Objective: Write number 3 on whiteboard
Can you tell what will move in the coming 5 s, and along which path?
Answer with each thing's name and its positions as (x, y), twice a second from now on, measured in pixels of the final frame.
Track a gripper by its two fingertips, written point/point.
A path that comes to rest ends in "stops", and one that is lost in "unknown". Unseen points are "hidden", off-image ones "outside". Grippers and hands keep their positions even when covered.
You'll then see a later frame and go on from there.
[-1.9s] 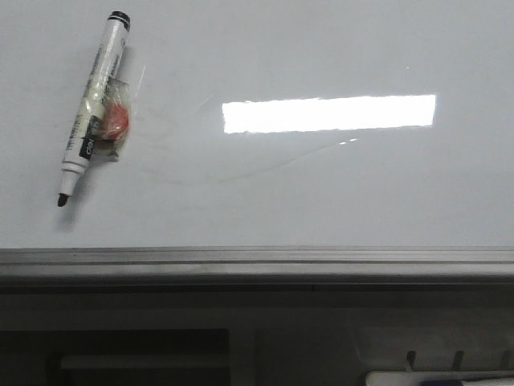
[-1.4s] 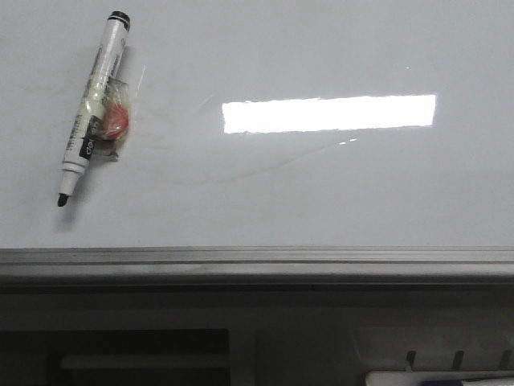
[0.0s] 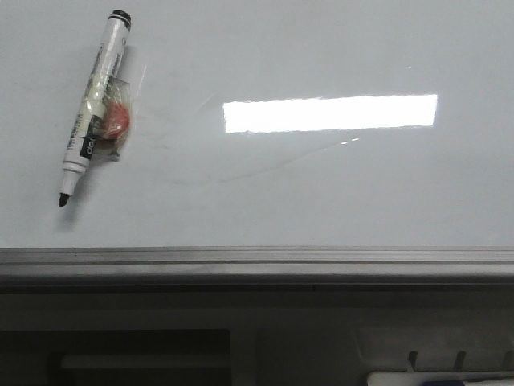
white marker with taped red magnet: (94, 109) (94, 109) (94, 109) (94, 109) (94, 109) (95, 110) (96, 110) (110, 114) (127, 98) (156, 88) (182, 95)
left gripper: outside outside outside outside (32, 55)/(0, 8) (73, 97)/(33, 51) (125, 150)/(74, 106) (122, 185)/(81, 145) (110, 186)/(85, 159) (112, 187)/(93, 146) (124, 200)/(106, 153)

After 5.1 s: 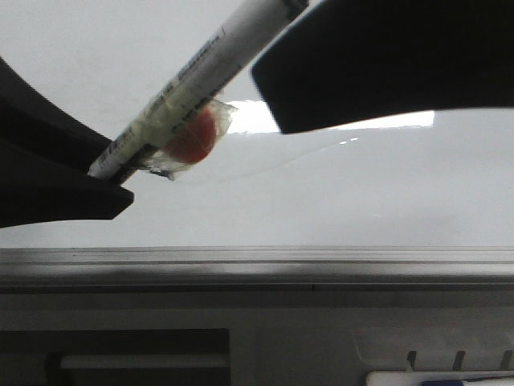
white marker with taped red magnet: (187, 96) (187, 96) (191, 93) (203, 36) (216, 5) (231, 18) (247, 42) (236, 84) (207, 112) (205, 107) (182, 101)
left gripper: (127, 203)/(108, 154) (126, 203)/(108, 154) (122, 227)/(115, 138) (52, 168)/(44, 91) (10, 133)/(1, 63) (10, 133)/(1, 64) (10, 135)/(1, 65) (10, 136)/(1, 67) (30, 139)/(18, 72) (129, 156)/(104, 98) (177, 169)/(149, 121)
right gripper: (267, 102)/(321, 40) (161, 109)/(205, 72) (169, 105)/(201, 80) outside outside (233, 10)/(252, 4) (249, 30)/(266, 19) (233, 70)/(253, 59) (199, 102)/(222, 90) (201, 89)/(226, 77) (180, 80)/(208, 70)

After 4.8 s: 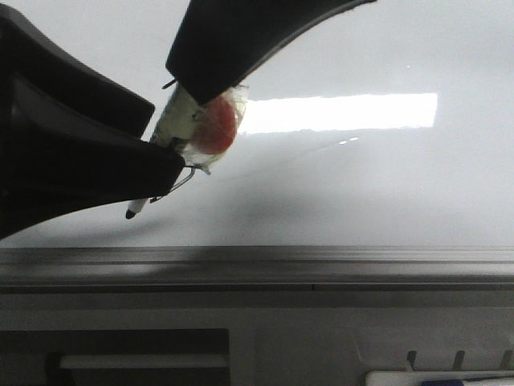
white marker with taped red magnet: (186, 106) (177, 93) (173, 84) (92, 96) (49, 110) (41, 120) (43, 122) stops
left gripper: (177, 174)/(149, 119) (177, 162)/(149, 123) (172, 156)/(142, 120) (111, 146)/(69, 69) (73, 152)/(23, 60) (64, 163)/(12, 75) outside outside outside outside outside
right gripper: (184, 87)/(212, 76) (173, 70)/(203, 61) (108, 50)/(218, 28) outside outside outside outside outside outside outside outside

